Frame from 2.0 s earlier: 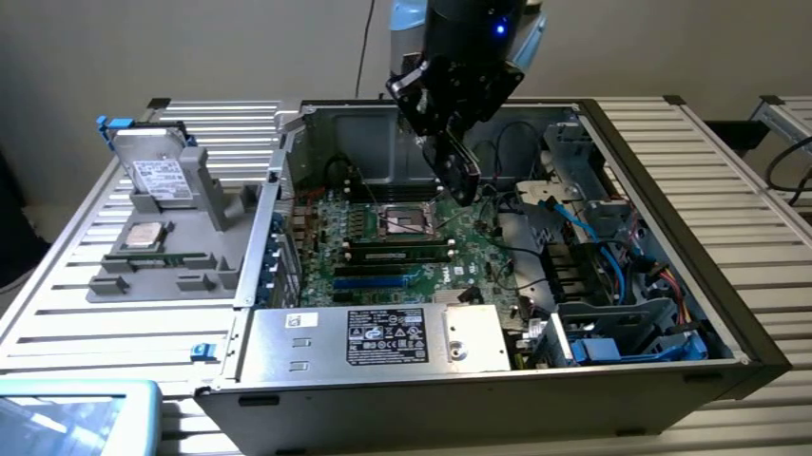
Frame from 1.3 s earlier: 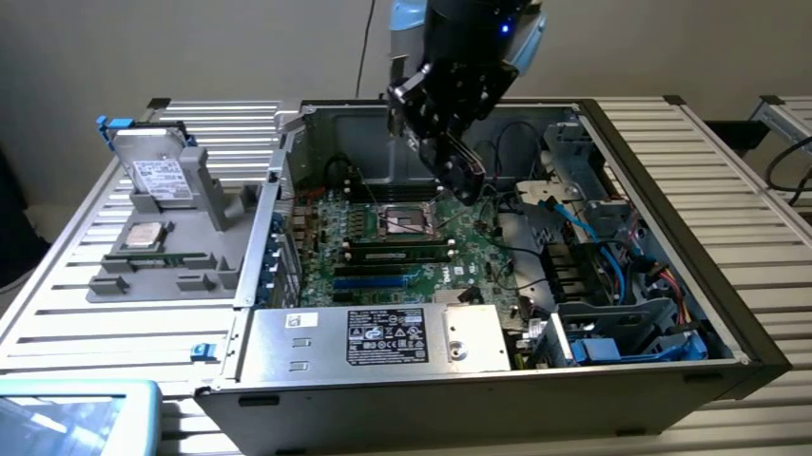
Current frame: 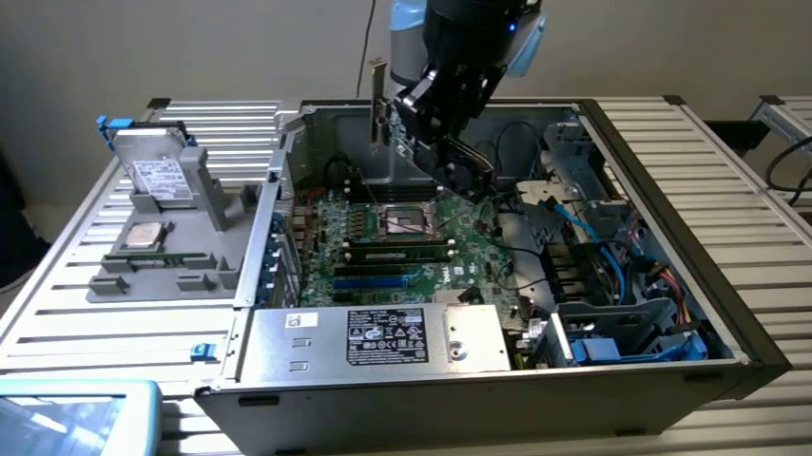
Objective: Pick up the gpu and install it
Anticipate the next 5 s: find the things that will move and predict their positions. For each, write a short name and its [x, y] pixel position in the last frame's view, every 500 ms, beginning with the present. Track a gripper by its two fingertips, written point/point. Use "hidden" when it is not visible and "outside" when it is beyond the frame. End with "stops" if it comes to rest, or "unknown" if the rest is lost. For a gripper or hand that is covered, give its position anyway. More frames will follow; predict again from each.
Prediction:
graphics card with black cooler: [433, 149] [430, 150] [428, 151] [426, 152] [425, 154] [423, 157] [423, 160] [423, 163] [424, 165] stops
gripper: [441, 153]/[430, 161] [440, 154]/[430, 162] [439, 155]/[430, 164] [438, 157]/[431, 166] [437, 158]/[432, 168] [437, 159]/[433, 169] [436, 161]/[434, 171] [436, 162]/[435, 173] [439, 163]/[439, 174] stops

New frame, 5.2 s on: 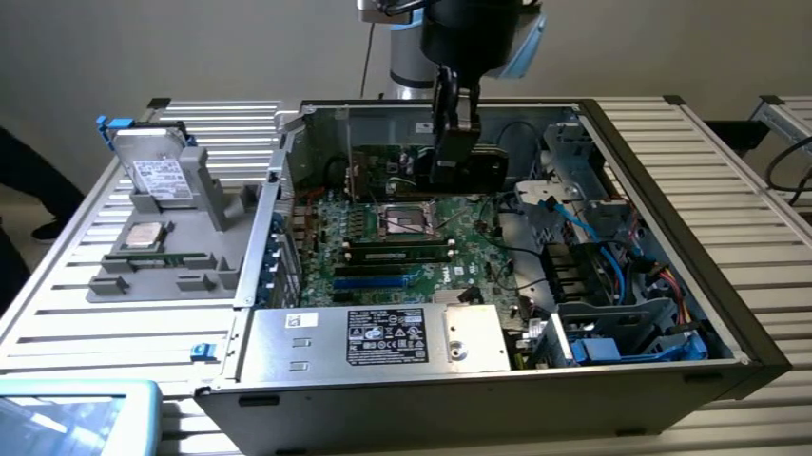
graphics card with black cooler: [426, 170] [418, 173] [409, 177] [400, 181] [391, 184] [385, 191] [383, 199] [380, 207] [379, 215] [377, 222] [376, 229]
gripper: [440, 167]/[441, 178] [436, 170]/[437, 181] [426, 172]/[428, 183] [419, 178]/[420, 189] [406, 182]/[407, 193] [398, 188]/[399, 199] [397, 197]/[398, 208] [395, 206]/[396, 217] [392, 212]/[394, 224] [392, 219]/[393, 231] [392, 227]/[393, 239]

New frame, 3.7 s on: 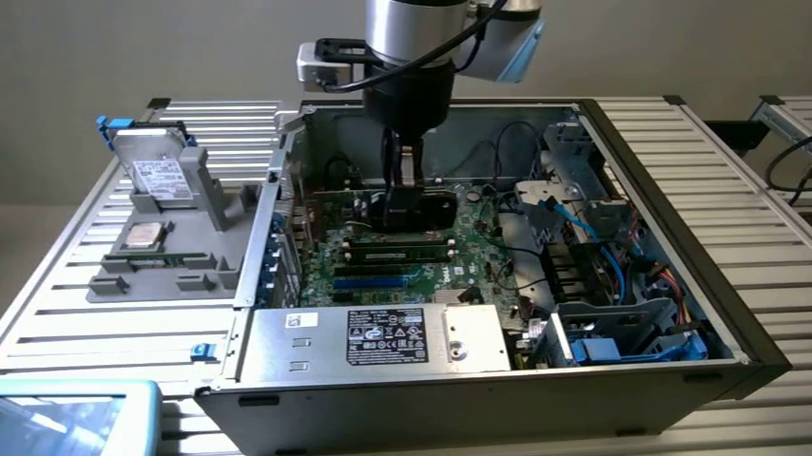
graphics card with black cooler: [379, 210] [378, 218] [377, 225] [375, 232] [374, 239] [371, 243] [369, 246] [367, 250] [365, 253] stops
gripper: [394, 209]/[395, 220] [392, 214]/[393, 226] [392, 222]/[393, 234] [392, 230]/[393, 242] [390, 237]/[391, 249] [387, 240]/[388, 252] [385, 243]/[386, 255] [384, 248]/[385, 260] [382, 250]/[383, 263] stops

